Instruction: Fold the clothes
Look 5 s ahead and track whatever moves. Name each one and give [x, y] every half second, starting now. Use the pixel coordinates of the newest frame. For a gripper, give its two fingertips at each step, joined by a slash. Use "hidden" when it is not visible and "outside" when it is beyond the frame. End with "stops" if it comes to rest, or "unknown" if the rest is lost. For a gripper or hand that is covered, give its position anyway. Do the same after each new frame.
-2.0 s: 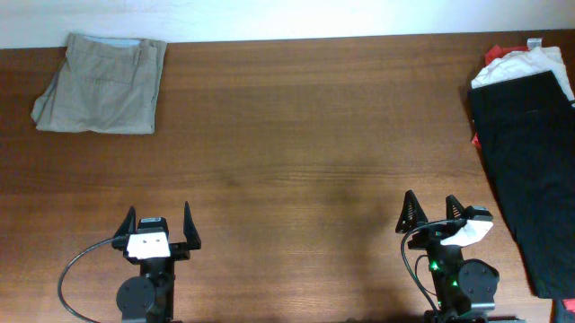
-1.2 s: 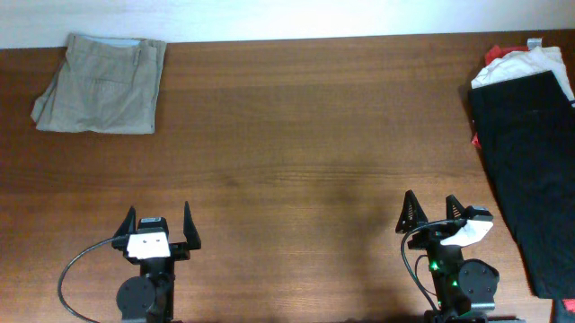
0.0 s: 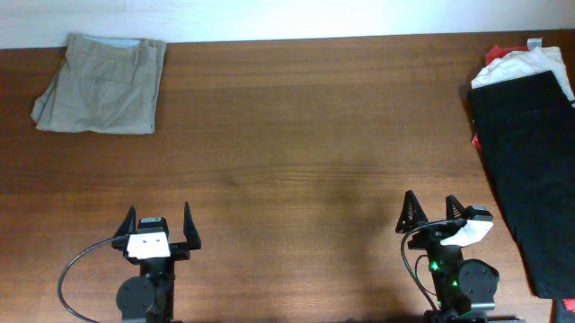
black shorts: [534, 174] [534, 174] [534, 174] [534, 174] [534, 174] [534, 174] [534, 174] [534, 174] [449, 168] [364, 161] [312, 157]
robot's right gripper: [409, 191]/[448, 196] [390, 198]/[418, 195] [394, 195]/[422, 190] [418, 183]/[451, 187] [459, 115]/[507, 132] [460, 101]/[503, 105] [466, 112]/[500, 115] [485, 110]/[486, 110] [509, 62]/[509, 62] [257, 119]/[258, 119] [230, 147]/[240, 145]

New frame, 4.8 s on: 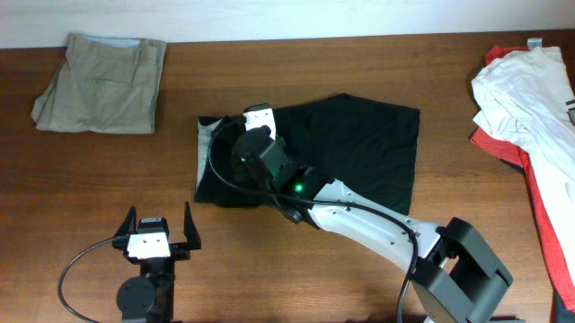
black shorts: [313, 157] [311, 158] [311, 158] [303, 171] [301, 173] [301, 173] [305, 174] stops
robot's left gripper: [135, 207]/[185, 203] [135, 207]/[185, 203] [135, 208]/[185, 203] [135, 208]/[185, 203] [135, 208]/[185, 203] [135, 208]/[185, 203] [135, 208]/[185, 203] [141, 196]/[193, 198] [153, 168]/[202, 174] [178, 129]/[218, 131] [177, 170]/[206, 159]
robot's right gripper: [241, 138]/[241, 138] [219, 153]/[250, 145] [239, 153]/[239, 153] [248, 180]/[249, 180] [260, 148]/[280, 155] [366, 137]/[383, 144] [393, 172]/[404, 176] [388, 164]/[424, 183] [467, 85]/[497, 116] stops

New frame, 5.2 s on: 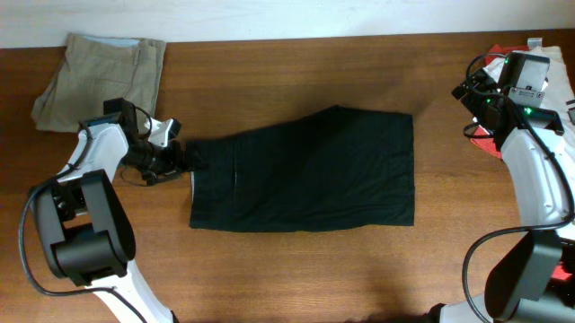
black shorts: [308, 175] [307, 175] [303, 176] [247, 162] [264, 160] [281, 163] [283, 163] [282, 162] [287, 165] stops
robot's left gripper: [179, 175]/[208, 165] [192, 183]/[216, 173] [208, 189]/[208, 189] [141, 147]/[141, 147] [223, 126]/[223, 126] [291, 145]/[292, 145] [301, 156]/[307, 158] [260, 128]/[265, 128] [313, 185]/[313, 185] [268, 145]/[301, 147] [223, 165]/[251, 157]

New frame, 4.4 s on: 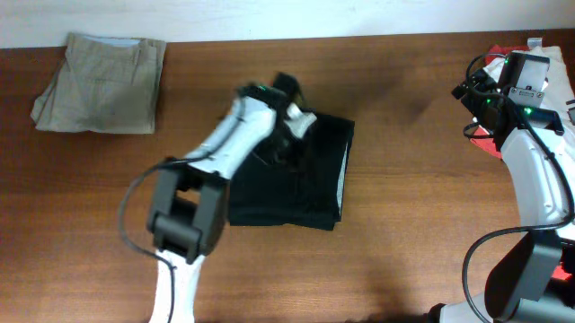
black shorts: [291, 169] [288, 168] [285, 166] [253, 144] [201, 109] [148, 73] [124, 62] [117, 69] [111, 76] [105, 87] [103, 90]
folded khaki shorts: [103, 88] [103, 88] [103, 88] [103, 88] [103, 88] [103, 88] [101, 89] [97, 90] [92, 91] [87, 99] [86, 101]
robot's left gripper: [302, 170]/[315, 171] [212, 159]/[242, 151] [255, 164]/[261, 163] [190, 94]/[190, 94] [114, 58]/[114, 58] [97, 48]/[97, 48] [69, 61]/[69, 61] [19, 70]/[62, 60] [88, 113]/[88, 113] [72, 136]/[73, 136] [43, 138]/[43, 138]

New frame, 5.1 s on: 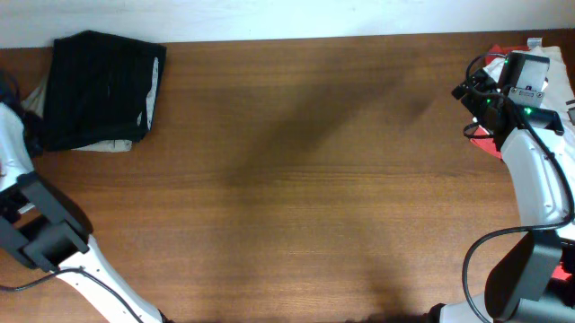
black shorts: [102, 91] [102, 91] [112, 78] stops
folded khaki shorts: [86, 101] [86, 101] [96, 90] stops
robot's left gripper: [37, 152]/[37, 152] [72, 151]/[72, 151] [90, 136]/[94, 131] [80, 152]/[86, 146] [64, 83]/[76, 69] [42, 48]/[81, 22] [47, 49]/[89, 22] stops
robot's right gripper: [467, 85]/[497, 117] [467, 85]/[497, 117] [467, 85]/[497, 117] [467, 85]/[497, 117] [459, 84]/[488, 115] [457, 114]/[493, 140] [456, 152]/[497, 180] [452, 152]/[494, 179] [419, 197]/[462, 202] [407, 189]/[447, 188] [404, 192]/[443, 196]

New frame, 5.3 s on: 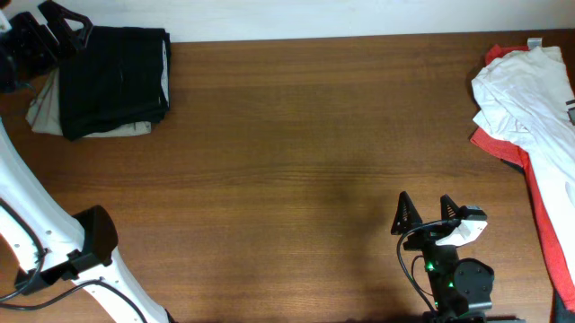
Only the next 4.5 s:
robot's left gripper: [47, 49]/[89, 22] [47, 49]/[89, 22] [75, 116]/[114, 83] [114, 177]/[169, 173] [139, 189]/[191, 193] [148, 204]/[196, 204] [143, 206]/[191, 203] stops

